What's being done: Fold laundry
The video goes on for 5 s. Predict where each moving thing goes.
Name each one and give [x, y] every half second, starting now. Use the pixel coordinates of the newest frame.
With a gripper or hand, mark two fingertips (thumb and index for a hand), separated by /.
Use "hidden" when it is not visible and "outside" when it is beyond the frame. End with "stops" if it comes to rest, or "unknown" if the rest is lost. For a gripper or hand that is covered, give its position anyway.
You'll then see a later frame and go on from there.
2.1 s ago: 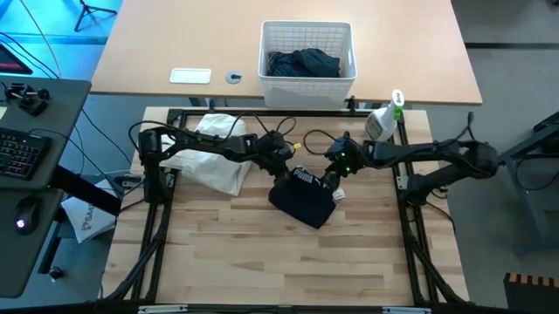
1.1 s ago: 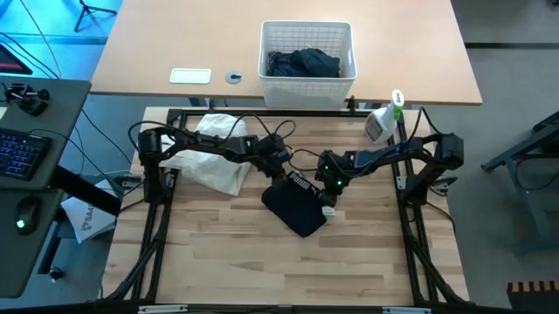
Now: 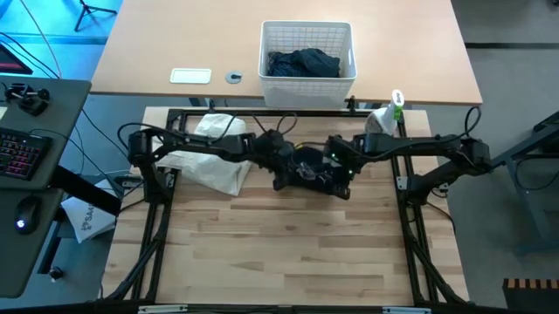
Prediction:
navy Puma underwear: [308, 171] [317, 178] [326, 185] [332, 189] [335, 190] [338, 192] [338, 195] [329, 195] [318, 191] [319, 193] [312, 160]
robot's left gripper: [296, 173]/[296, 173] [295, 171]/[295, 171] [294, 155]/[297, 158] [296, 167]/[299, 170] [306, 186]/[311, 191] [313, 196]/[318, 201] [312, 194]/[313, 196] [300, 187]/[300, 187] [282, 183]/[285, 188] [285, 185]/[289, 191] [292, 168]/[292, 168]
robot's right gripper: [331, 185]/[331, 185] [337, 184]/[337, 184] [344, 189]/[344, 189] [356, 194]/[361, 192] [336, 171]/[340, 163] [327, 179]/[324, 166] [337, 186]/[336, 183] [324, 178]/[323, 168] [314, 174]/[313, 162] [310, 178]/[308, 170] [321, 167]/[321, 167]

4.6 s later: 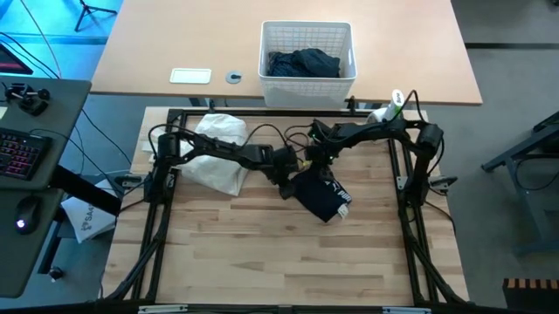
navy Puma underwear: [320, 193] [310, 152] [307, 167] [308, 181] [310, 181] [312, 188] [313, 195] [314, 202] [306, 198] stops
robot's left gripper: [288, 186]/[291, 191] [290, 156]/[290, 156] [283, 167]/[283, 167] [288, 181]/[288, 181] [284, 170]/[286, 171] [304, 168]/[305, 168] [309, 195]/[309, 195] [305, 194]/[305, 194] [296, 195]/[296, 195] [291, 190]/[291, 190] [286, 181]/[286, 181]
robot's right gripper: [312, 178]/[311, 173] [321, 153]/[321, 152] [316, 166]/[316, 165] [316, 181]/[316, 181] [319, 185]/[319, 185] [314, 190]/[314, 190] [312, 194]/[312, 194] [322, 194]/[322, 194] [313, 191]/[313, 191] [314, 195]/[316, 189] [310, 190]/[311, 181]

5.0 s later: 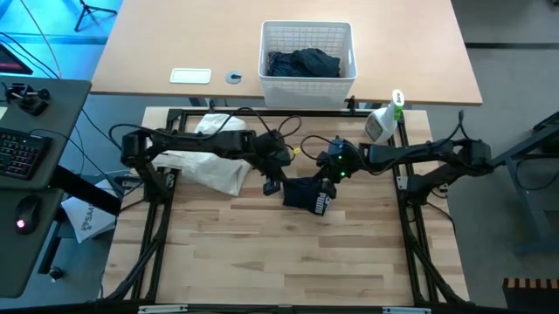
navy Puma underwear: [307, 195] [308, 197] [310, 198] [311, 201] [312, 203] [313, 203] [314, 203] [311, 205] [303, 206] [303, 206] [296, 193]
robot's left gripper: [286, 181]/[286, 181] [281, 200]/[282, 204] [287, 204]/[288, 211] [287, 204]/[287, 204] [286, 206]/[286, 207] [295, 205]/[296, 211] [297, 209]/[297, 209] [288, 213]/[288, 213] [274, 208]/[275, 212] [267, 203]/[267, 207] [244, 206]/[244, 211]
robot's right gripper: [310, 190]/[311, 181] [320, 205]/[323, 193] [320, 213]/[325, 206] [324, 223]/[324, 222] [327, 216]/[328, 215] [326, 225]/[330, 217] [326, 217]/[327, 217] [335, 216]/[335, 216] [331, 212]/[335, 206] [310, 202]/[314, 188] [305, 210]/[307, 200]

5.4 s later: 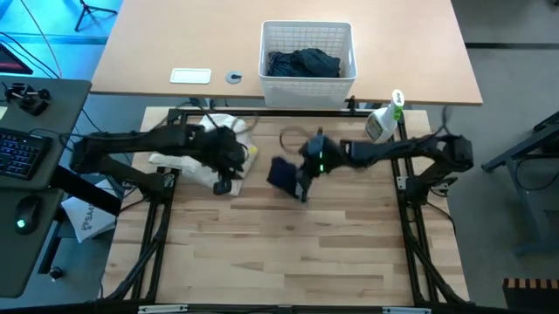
navy Puma underwear: [287, 179] [298, 84] [321, 45] [312, 59] [315, 61] [321, 58] stops
human hand: outside outside [349, 257]/[356, 245] [340, 245]/[345, 233] [335, 240]/[341, 228] [346, 242]/[352, 231] outside outside outside outside outside
robot's left gripper: [243, 174]/[242, 180] [249, 139]/[249, 145] [245, 107]/[248, 113] [241, 100]/[244, 105] [240, 100]/[244, 104] [238, 100]/[240, 102] [209, 96]/[212, 100] [211, 107]/[213, 111] [213, 106]/[215, 110] [208, 95]/[211, 99] [208, 100]/[211, 102]
robot's right gripper: [291, 178]/[291, 177] [309, 63]/[310, 63] [320, 47]/[321, 47] [320, 49]/[327, 47] [310, 54]/[315, 52] [319, 46]/[319, 46] [329, 40]/[330, 40] [344, 64]/[344, 64] [354, 122]/[354, 122] [360, 182]/[360, 182] [369, 192]/[369, 192]

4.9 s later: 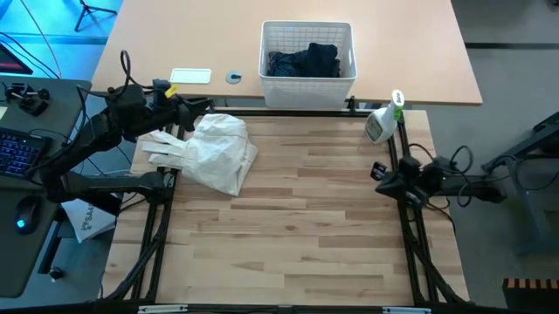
robot's left gripper: [208, 99]/[211, 101] [210, 104]/[213, 106] [200, 122]/[201, 126] [205, 140]/[205, 144] [207, 145]/[207, 150] [219, 165]/[219, 170] [221, 171]/[221, 177] stops
robot's right gripper: [377, 189]/[377, 189] [351, 189]/[351, 189] [348, 181]/[348, 181] [347, 181]/[347, 181] [347, 181]/[347, 181] [347, 181]/[347, 181] [347, 181]/[347, 181] [347, 181]/[347, 181] [348, 178]/[348, 178] [348, 184]/[348, 184] [348, 184]/[348, 184]

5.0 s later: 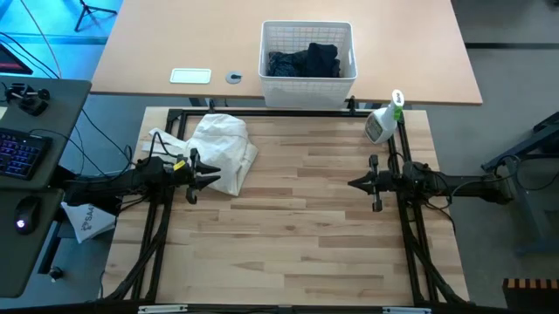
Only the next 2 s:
human hand: outside outside [2, 224]/[15, 215] [5, 217]/[20, 209] [10, 207]/[26, 201]

